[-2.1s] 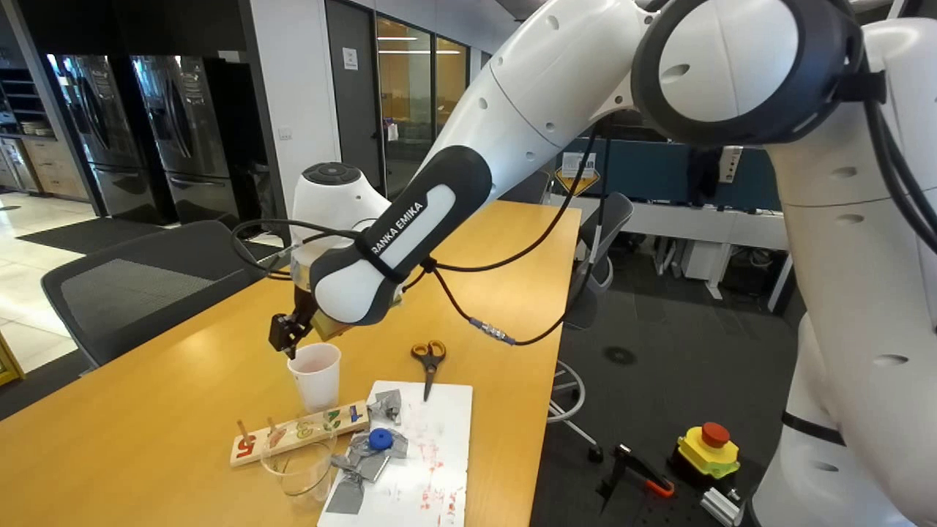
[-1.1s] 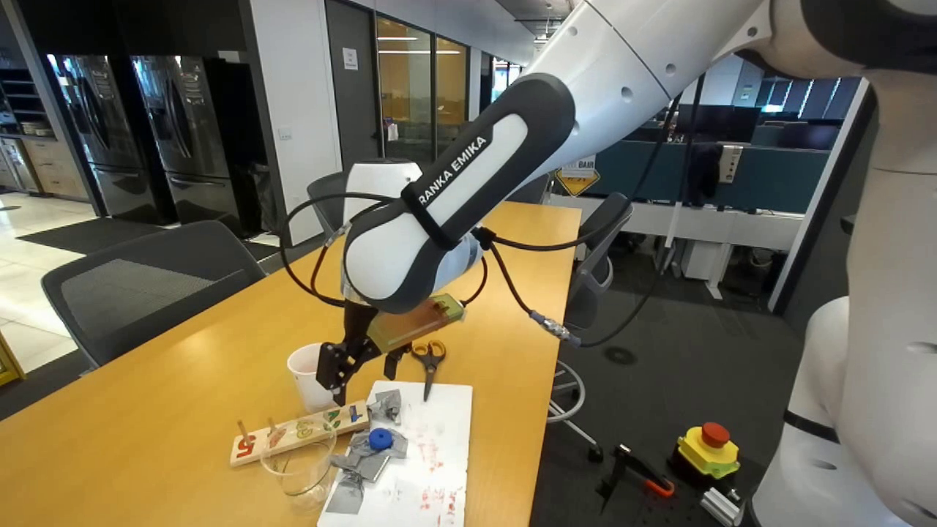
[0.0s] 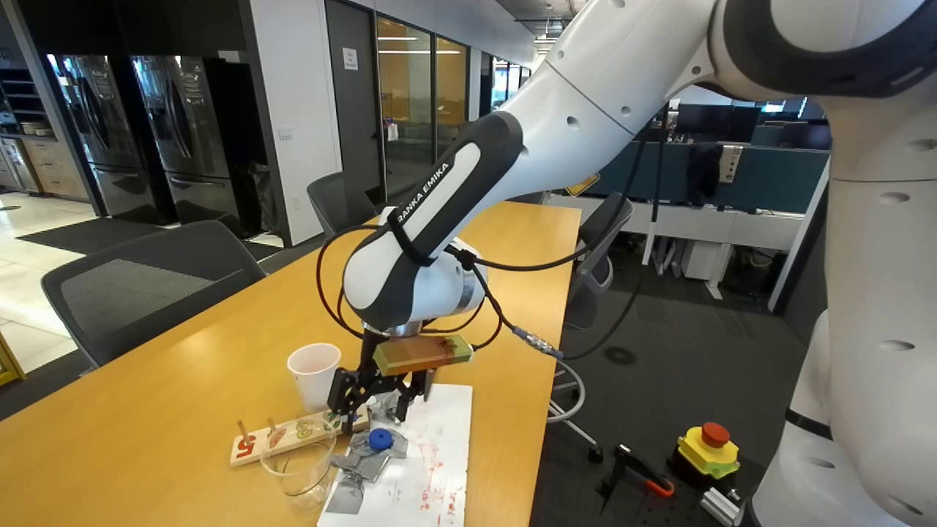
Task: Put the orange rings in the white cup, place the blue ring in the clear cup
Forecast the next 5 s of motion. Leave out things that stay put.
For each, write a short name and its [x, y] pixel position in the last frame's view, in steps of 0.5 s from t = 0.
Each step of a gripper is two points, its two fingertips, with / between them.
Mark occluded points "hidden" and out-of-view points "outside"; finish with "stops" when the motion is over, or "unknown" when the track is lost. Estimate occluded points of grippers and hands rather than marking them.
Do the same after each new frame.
gripper: [399, 418]/[349, 432] [395, 428]/[345, 441] [392, 434]/[341, 446] [402, 425]/[352, 437] [403, 426]/[352, 437] [399, 436]/[346, 445] stops

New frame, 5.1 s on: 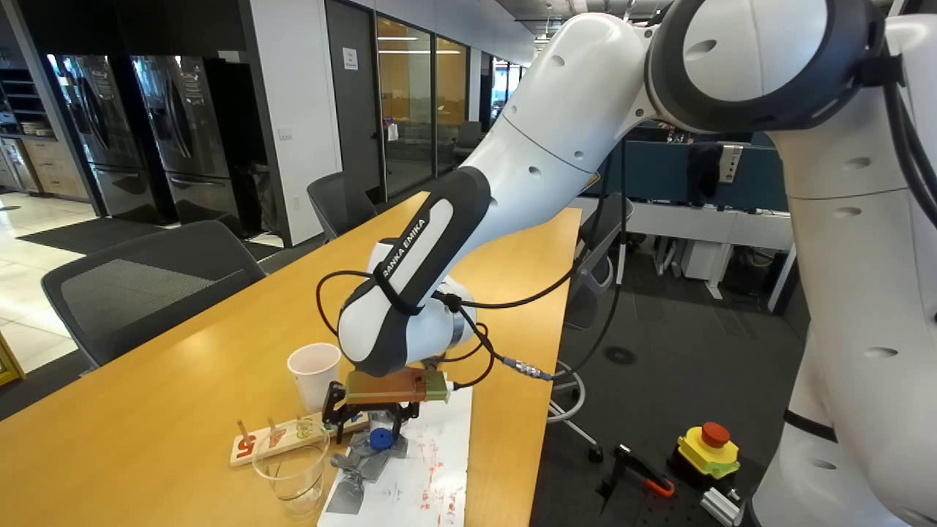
blue ring: [381, 439] [368, 438] [358, 426] [348, 412] [337, 401] [313, 410] [296, 434] [298, 471] [306, 492] stops
gripper: [393, 435]/[341, 440] [381, 437]/[354, 438] [378, 436]/[354, 437] [375, 412]/[351, 414] [348, 399]/[323, 401] [326, 405]/[298, 410] [307, 425]/[277, 432] [310, 429]/[267, 441] [361, 414]/[300, 448] [464, 335]/[423, 369] [558, 277]/[522, 299]

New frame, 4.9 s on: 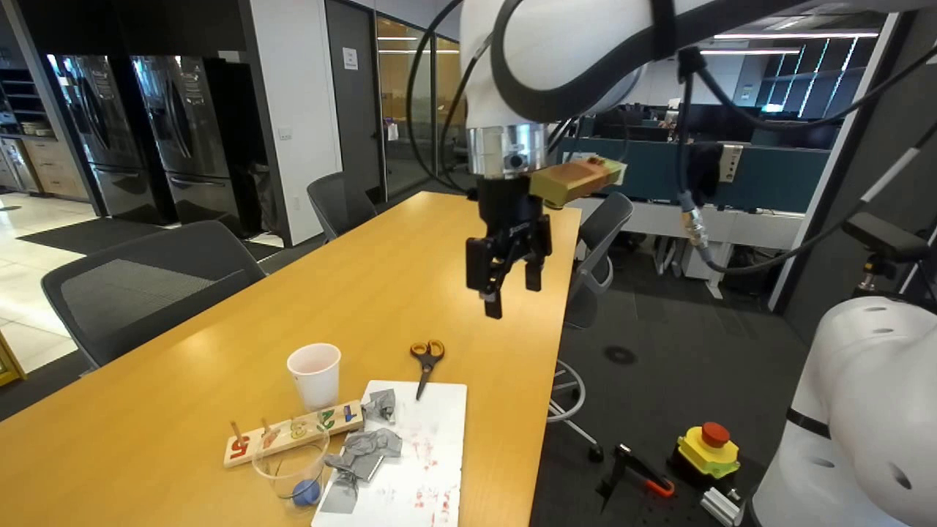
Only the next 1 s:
gripper: [534, 288]/[498, 313] [601, 269]/[569, 289] [613, 280]/[589, 302]

